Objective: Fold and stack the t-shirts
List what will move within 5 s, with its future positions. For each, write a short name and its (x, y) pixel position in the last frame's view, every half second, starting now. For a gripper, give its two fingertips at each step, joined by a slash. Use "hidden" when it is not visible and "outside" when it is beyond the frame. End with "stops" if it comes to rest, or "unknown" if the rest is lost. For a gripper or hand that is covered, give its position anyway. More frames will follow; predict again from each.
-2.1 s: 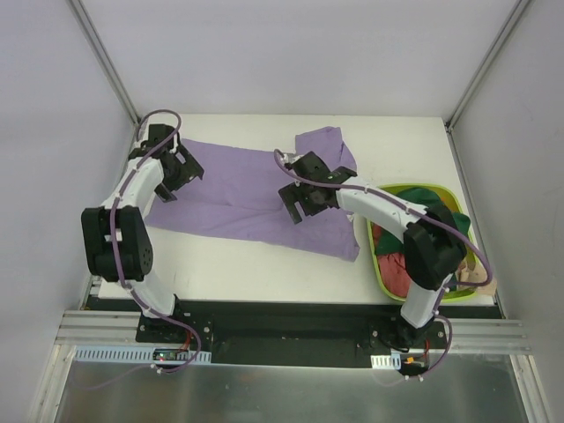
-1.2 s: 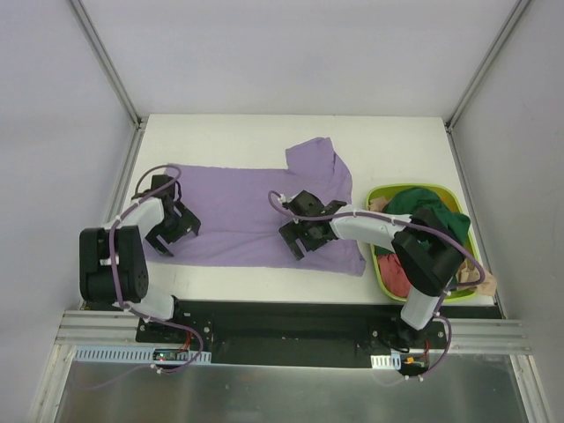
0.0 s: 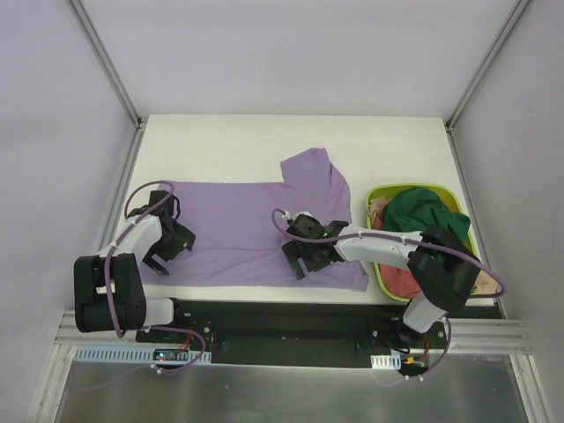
purple t-shirt: (260, 230) (262, 234) (262, 234) (262, 234) (262, 234) (262, 234) (262, 235) (262, 237) (263, 245) (260, 251) (259, 254)
robot's left gripper: (165, 273)/(186, 250) (160, 269)/(181, 245) (152, 202)/(174, 178) (151, 176)/(173, 159) (159, 187)/(175, 176) (167, 187)/(169, 186) (167, 189)/(167, 189) (166, 194)/(166, 194) (159, 218)/(159, 217) (156, 225)/(156, 225) (155, 232)/(156, 232)
robot's right gripper: (300, 274)/(326, 261) (301, 266)/(327, 252) (305, 166)/(335, 161) (307, 140)/(332, 140) (311, 143)/(334, 146) (307, 147)/(330, 151) (317, 156)/(319, 156) (314, 164)/(314, 164) (318, 190)/(318, 190) (332, 208)/(332, 208) (344, 217)/(344, 217)

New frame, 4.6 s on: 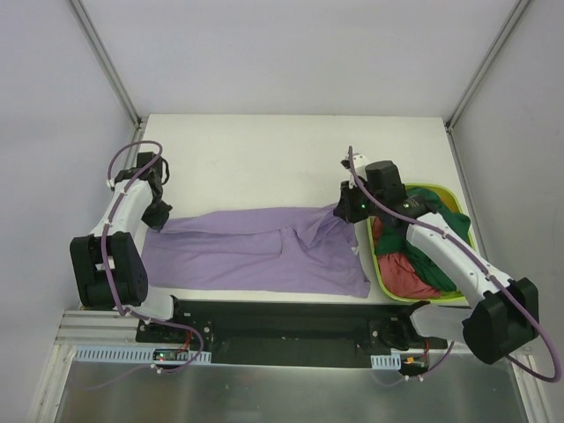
robot's left gripper: (156, 229)/(157, 229) (154, 235)/(155, 234) (152, 240)/(152, 239) (151, 242)/(151, 241) (149, 230)/(150, 229) (140, 252)/(160, 231) (153, 235)/(174, 211) (165, 251)/(187, 229) stops
robot's right gripper: (335, 212)/(335, 212) (347, 221)/(347, 221) (353, 237)/(353, 237) (354, 257)/(354, 257) (354, 256)/(354, 256) (351, 277)/(366, 273) (317, 278)/(332, 265) (306, 285)/(314, 277) (309, 283)/(312, 279) (303, 277)/(303, 277) (287, 282)/(305, 268)

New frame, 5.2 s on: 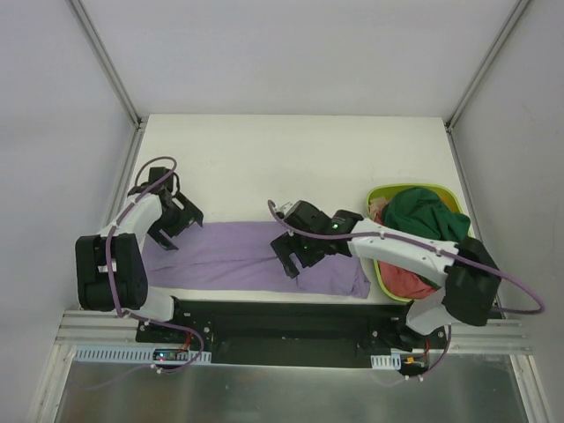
purple t-shirt: (257, 256) (256, 253) (244, 231) (246, 228) (249, 228) (256, 226) (293, 201) (306, 193) (306, 193) (306, 193) (305, 200)
robot's left gripper: (177, 246)/(200, 225) (196, 249)/(221, 232) (207, 252)/(231, 234) (227, 260)/(254, 247) (210, 257)/(239, 244) (211, 272)/(240, 261) (260, 255)/(289, 249) (248, 264)/(273, 260) (257, 268)/(267, 266) (262, 267)/(263, 267) (254, 276)/(254, 276)
robot's right gripper: (288, 272)/(312, 255) (311, 262)/(339, 264) (293, 180)/(316, 189) (295, 173)/(319, 178) (253, 238)/(278, 234) (266, 222)/(290, 224) (312, 171)/(334, 176) (311, 218)/(337, 209) (310, 289)/(334, 275) (316, 283)/(333, 273) (319, 292)/(319, 292)

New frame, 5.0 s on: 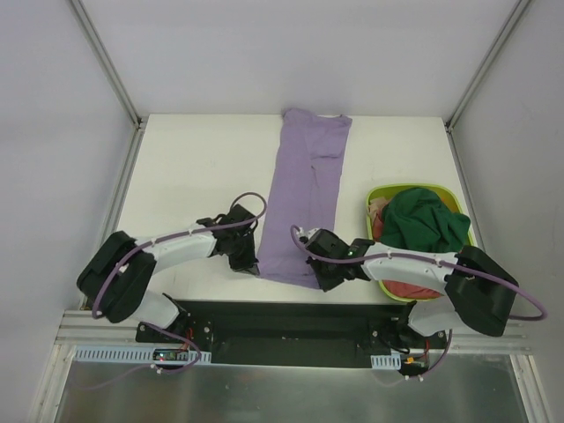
purple t-shirt: (305, 198) (301, 224) (304, 201) (305, 191) stops
robot's left gripper: (256, 273)/(257, 273) (242, 293)/(243, 292) (262, 220)/(262, 220) (267, 187)/(268, 187) (274, 179)/(275, 178) (278, 180)/(279, 180) (259, 189)/(284, 181) (242, 230)/(265, 222) (254, 231)/(260, 229) stops
robot's right gripper: (321, 287)/(321, 287) (312, 318)/(312, 318) (318, 258)/(318, 258) (326, 221)/(326, 221) (329, 210)/(329, 210) (328, 208)/(328, 208) (317, 202)/(342, 200) (292, 214)/(314, 207) (286, 192)/(308, 188) (305, 213)/(327, 201) (299, 259)/(310, 240)

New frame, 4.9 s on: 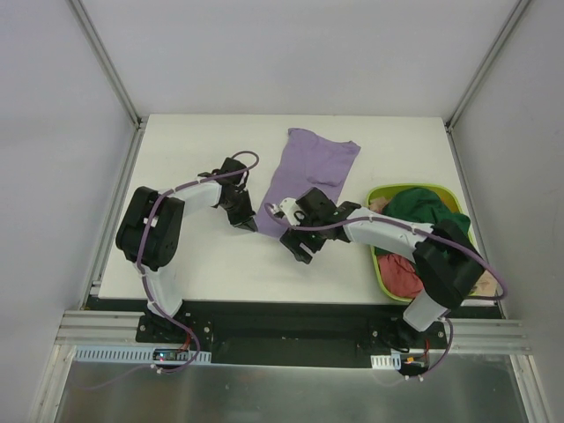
purple t-shirt: (305, 188) (301, 195) (287, 224) (266, 251) (276, 244) (282, 236) (285, 239) (285, 239) (285, 239) (291, 236) (297, 237)
robot's left gripper: (255, 228)/(256, 228) (246, 230)/(247, 230) (220, 246)/(220, 246) (202, 226)/(203, 225) (239, 202)/(240, 202) (273, 187)/(274, 187) (292, 195)/(293, 194) (281, 194)/(308, 189) (258, 209)/(284, 204) (255, 234)/(279, 226) (255, 251)/(282, 245)
robot's right gripper: (297, 258)/(309, 238) (300, 255)/(302, 252) (272, 288)/(272, 288) (241, 290)/(241, 290) (280, 261)/(280, 261) (314, 241)/(314, 241) (325, 246)/(325, 246) (315, 246)/(339, 242) (298, 251)/(320, 249) (300, 228)/(323, 228) (307, 204)/(332, 199)

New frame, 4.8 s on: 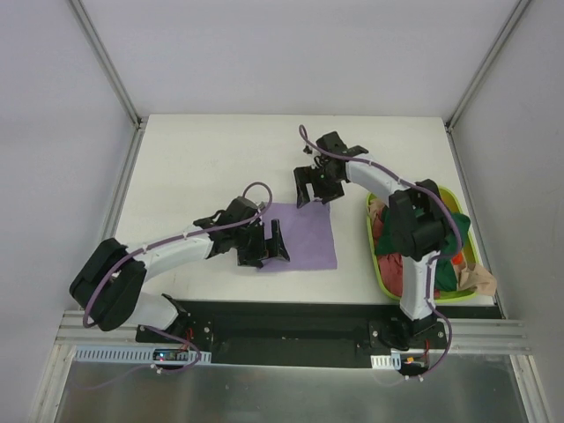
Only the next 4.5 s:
purple t-shirt: (297, 237) (296, 237) (293, 236) (293, 236) (315, 204) (353, 176) (389, 158) (400, 158) stops
robot's left gripper: (263, 263)/(288, 257) (252, 221)/(274, 215) (258, 226)/(259, 225) (257, 226)/(262, 224) (243, 210)/(270, 205) (231, 219)/(259, 213) (226, 221)/(255, 215) (221, 220)/(250, 213) (205, 229)/(232, 218) (190, 254)/(218, 239)
robot's right gripper: (299, 206)/(323, 202) (316, 218)/(341, 215) (312, 236)/(335, 237) (315, 235)/(318, 235) (332, 199)/(333, 199) (383, 155)/(384, 155) (419, 153)/(420, 153) (415, 147)/(443, 146) (398, 139)/(430, 143) (331, 252)/(353, 247)

